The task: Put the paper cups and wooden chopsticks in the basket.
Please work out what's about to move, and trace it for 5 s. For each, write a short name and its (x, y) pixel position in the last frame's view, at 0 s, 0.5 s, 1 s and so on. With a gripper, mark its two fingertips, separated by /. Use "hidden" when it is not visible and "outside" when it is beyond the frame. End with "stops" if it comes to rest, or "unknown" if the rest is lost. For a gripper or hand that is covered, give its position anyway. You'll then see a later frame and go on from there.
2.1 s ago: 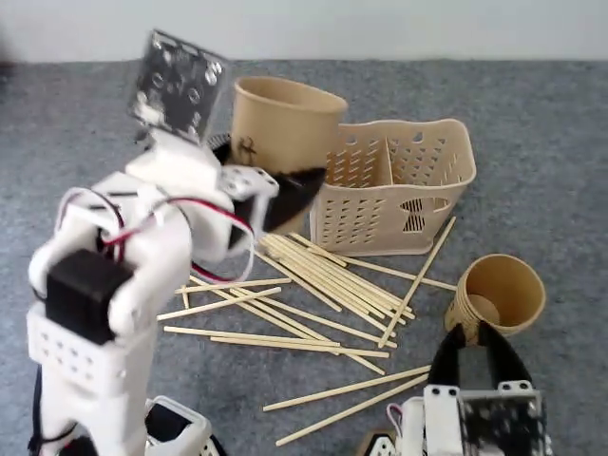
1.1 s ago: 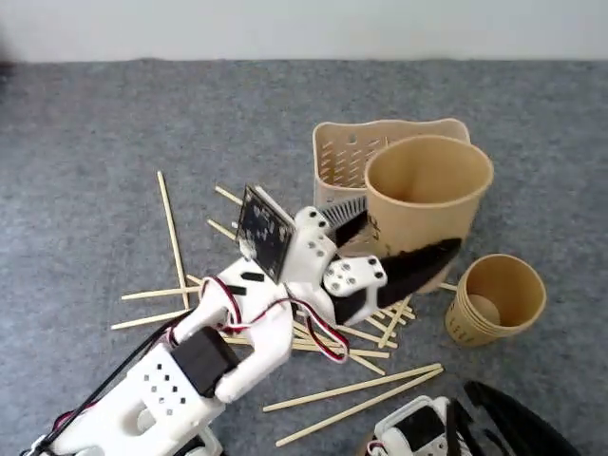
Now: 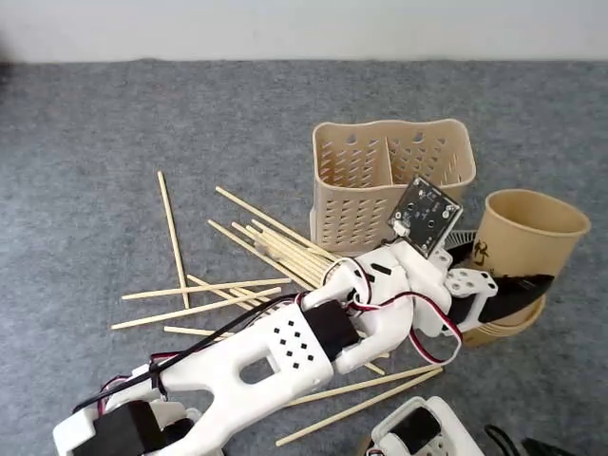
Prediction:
brown paper cup: (523, 255) (511, 258) (489, 264) (467, 270) (450, 269) (445, 272) (446, 282) (450, 291) (451, 294) (430, 314) (394, 350)
left gripper: (503, 233)/(555, 276) (493, 235)/(542, 280) (472, 240)/(519, 287) (452, 244)/(495, 295) (433, 243)/(479, 296) (428, 247)/(473, 304) (429, 252)/(472, 309) (428, 253)/(472, 307) (426, 252)/(471, 305) (374, 228)/(428, 272) (278, 187)/(348, 213)
right gripper: (508, 454)/(524, 440) (502, 414)/(523, 399) (489, 336)/(520, 323) (476, 258)/(517, 246) (464, 193)/(531, 184) (433, 183)/(501, 180) (421, 213)/(485, 209) (444, 221)/(504, 222) (458, 229)/(512, 233) (459, 249)/(509, 251) (458, 277)/(505, 278)

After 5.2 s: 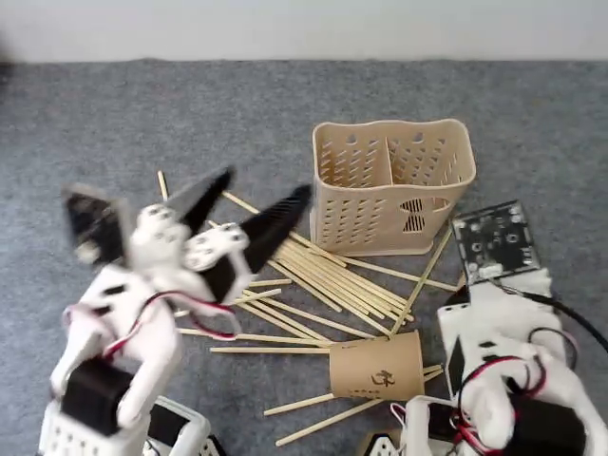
brown paper cup: (377, 367) (377, 368) (377, 369) (365, 371) (346, 374) (339, 327) (351, 287) (433, 280) (516, 272) (546, 270) (517, 282)
wooden chopstick: (299, 351) (299, 351) (299, 351) (292, 349) (279, 348) (282, 351) stops
left gripper: (234, 167)/(311, 185) (152, 191)/(230, 192) (144, 211)/(217, 207) (150, 219)/(220, 215) (154, 223)/(222, 219) (155, 226)/(220, 222) stops
right gripper: (458, 290)/(503, 290) (423, 315)/(466, 316) (405, 341)/(441, 341) (389, 353)/(417, 351) (372, 359)/(391, 353) (366, 310)/(383, 304) (376, 271)/(391, 265) (449, 274)/(465, 268) (522, 276)/(539, 271) (553, 281)/(570, 274) (527, 291)/(558, 277)

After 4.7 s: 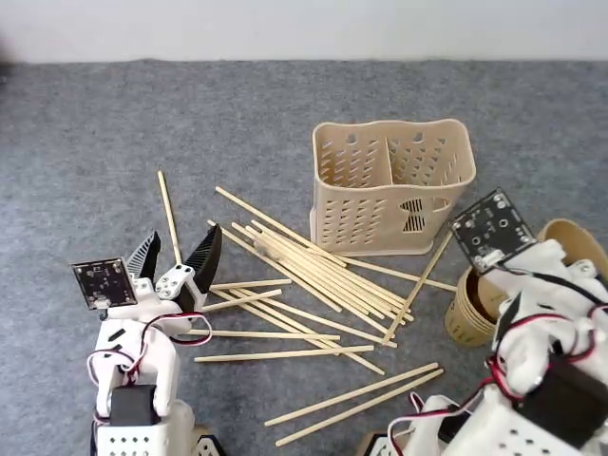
brown paper cup: (543, 271) (500, 289) (499, 291) (498, 293) (498, 293) (500, 288) (499, 292) (500, 297) (538, 264) (541, 202) (495, 158)
stack of brown paper cups: (495, 300) (495, 300) (495, 300) (495, 300) (496, 299) (497, 295) (497, 298) (498, 302) (534, 271) (537, 211) (492, 167)
right gripper: (555, 283)/(572, 276) (508, 296)/(549, 277) (496, 301)/(539, 288) (484, 306)/(529, 299) (476, 307)/(521, 305) (475, 303)/(518, 304) (465, 310)/(518, 317) (461, 311)/(519, 323) (495, 273)/(557, 289) (485, 201)/(556, 216) (433, 146)/(510, 157)

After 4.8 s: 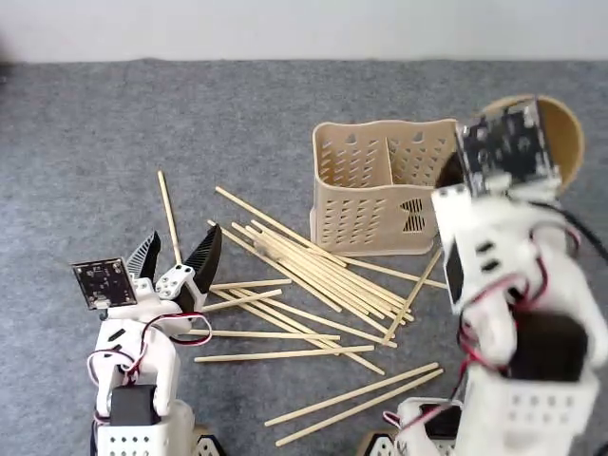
brown paper cup: (521, 163) (456, 149) (445, 153) (437, 155) stops
stack of brown paper cups: (517, 173) (454, 159) (443, 162) (435, 163) stops
wooden chopstick: (311, 278) (311, 278) (311, 278) (311, 278) (311, 278) (311, 278) (311, 278) (311, 278) (311, 278) (309, 275) (303, 266)
left gripper: (156, 231)/(219, 224) (156, 231)/(219, 224) (159, 231)/(221, 225) (161, 232)/(222, 226) (161, 232)/(222, 226) (140, 233)/(202, 222) (97, 243)/(158, 221) (81, 258)/(140, 233) (84, 263)/(143, 239) stops
right gripper: (453, 154)/(530, 166) (404, 133)/(480, 142) (402, 144)/(471, 145) (401, 151)/(467, 147) (398, 158)/(468, 151) (376, 193)/(439, 180) (329, 248)/(373, 229) (291, 271)/(321, 252) (269, 267)/(293, 249) (262, 257)/(280, 243) (261, 247)/(274, 238)

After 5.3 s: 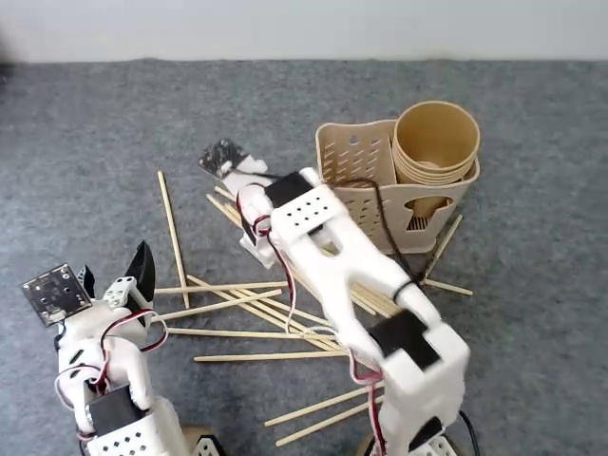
wooden chopstick: (272, 255) (286, 188) (299, 121) (315, 81) (332, 86) (334, 95) (338, 166) hidden hidden (335, 169) (335, 169)
wooden chopstick: (300, 260) (307, 197) (314, 133) (325, 93) (339, 96) (343, 103) (344, 168) hidden hidden (343, 170) (343, 170)
wooden chopstick: (310, 269) (310, 269) (310, 269) (310, 269) (310, 269) (310, 269) (310, 269) (310, 269) (310, 269) (310, 269) (301, 251)
right gripper: (260, 241)/(270, 235) (271, 168)/(285, 161) (281, 95)/(300, 88) (294, 28)/(314, 22) (312, 19)/(332, 15) (320, 66)/(340, 62) (333, 80)/(366, 70) (318, 163)/(353, 150) (291, 206)/(319, 193) (264, 249)/(285, 236) (260, 229)/(277, 218)

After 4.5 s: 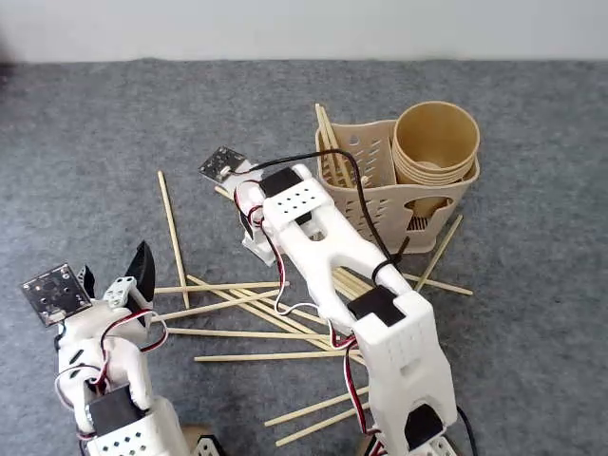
wooden chopstick: (310, 269) (301, 251) (292, 233) (283, 215) (294, 150) (304, 85) (344, 48) (340, 87) (347, 143) (350, 166) (350, 166)
wooden chopstick: (324, 274) (321, 281) (318, 288) (314, 294) stops
wooden chopstick: (323, 266) (318, 263) (313, 261) (308, 258) (302, 265) (296, 272) stops
right gripper: (264, 249)/(285, 236) (260, 229)/(277, 218) (256, 208)/(269, 199) (252, 188)/(261, 181) (265, 114)/(280, 107) (278, 40)/(298, 33) (320, 0)/(340, 0) (323, 55)/(346, 49) (330, 66)/(365, 60) (330, 84)/(371, 77) (335, 173)/(376, 162)

